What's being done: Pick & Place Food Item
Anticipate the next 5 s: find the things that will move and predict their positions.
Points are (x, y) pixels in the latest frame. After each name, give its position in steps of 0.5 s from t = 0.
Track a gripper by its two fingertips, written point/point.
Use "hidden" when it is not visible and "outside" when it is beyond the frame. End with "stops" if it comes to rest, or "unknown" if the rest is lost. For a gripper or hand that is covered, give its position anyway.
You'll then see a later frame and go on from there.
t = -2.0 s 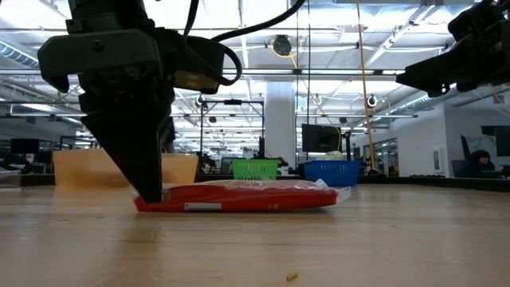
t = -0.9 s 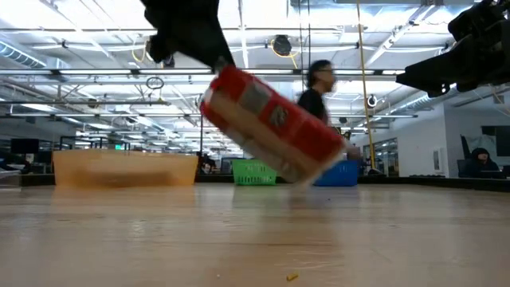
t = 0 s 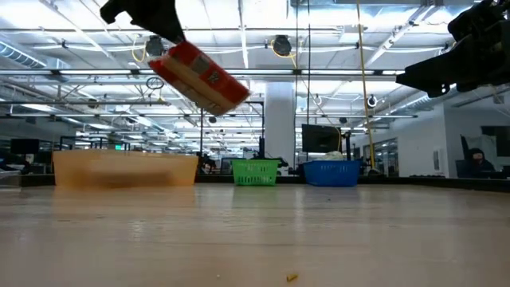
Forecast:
red food packet: (199, 79) (163, 88) (135, 119) (127, 162) (128, 164) stops
robot's left gripper: (186, 43)/(186, 43) (154, 56)/(154, 56) (130, 91)/(130, 91) (126, 141)/(126, 141) (129, 151)/(133, 152) (126, 140)/(143, 133) (111, 60)/(103, 7) outside outside outside outside

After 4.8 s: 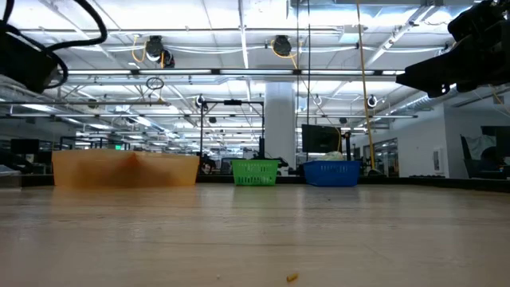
beige tape roll: hidden hidden hidden hidden (125, 98) (283, 25) (307, 63) (321, 98) (325, 105) stops
robot's left gripper: outside outside outside outside (169, 110)/(169, 105) (291, 12)/(292, 8) (302, 80)/(305, 80) (327, 96)/(330, 98) (317, 95)/(320, 98) (323, 95)/(326, 97) (322, 96)/(325, 98)
robot's right gripper: (403, 87)/(395, 93) (403, 87)/(395, 93) (403, 87)/(395, 93) (403, 87)/(395, 93) (403, 87)/(395, 93) (403, 87)/(395, 92) (403, 44)/(394, 58) (378, 72)/(378, 82) (352, 98)/(360, 113) (326, 95)/(333, 109) (322, 98)/(328, 109)

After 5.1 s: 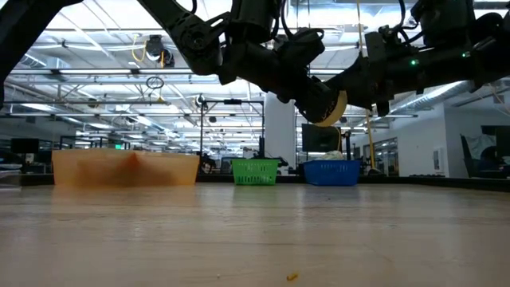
beige tape roll: (328, 104) (329, 106) (331, 104) (331, 118) (331, 133) (332, 150) (334, 151) (334, 151) stops
robot's left gripper: (322, 95)/(325, 98) (322, 101)/(329, 104) (325, 72)/(333, 63) (316, 69)/(313, 51) stops
robot's right gripper: (323, 99)/(328, 108) (328, 109)/(330, 111) (331, 106)/(333, 107) (330, 117)/(330, 116) (329, 139)/(329, 138) (332, 155)/(331, 154) (334, 155)/(333, 154) (336, 157)/(335, 156) (335, 157)/(335, 153) (336, 155)/(337, 149) (337, 163)/(338, 157)

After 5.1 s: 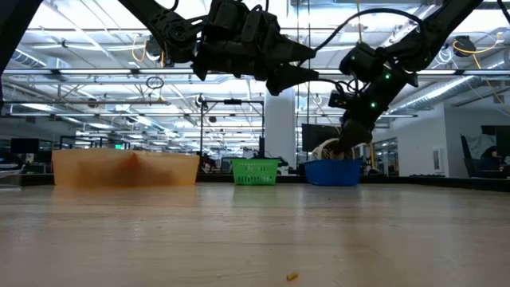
robot's left gripper: (316, 72)/(312, 53) (316, 73)/(312, 54) (316, 73)/(312, 54) (284, 67)/(280, 41) (225, 57)/(211, 33) (165, 43)/(145, 20) (149, 45)/(126, 22) (147, 42)/(122, 18) (149, 42)/(125, 18) (136, 49)/(101, 24) (139, 58)/(109, 35)
robot's right gripper: (335, 161)/(336, 156) (334, 153)/(339, 148) (335, 117)/(344, 116) (360, 96)/(370, 101) (379, 77)/(382, 87) (396, 69)/(398, 81) (388, 71)/(386, 86) (391, 74)/(380, 92) (431, 32)/(402, 54) (454, 26)/(419, 46) (481, 14)/(436, 37)

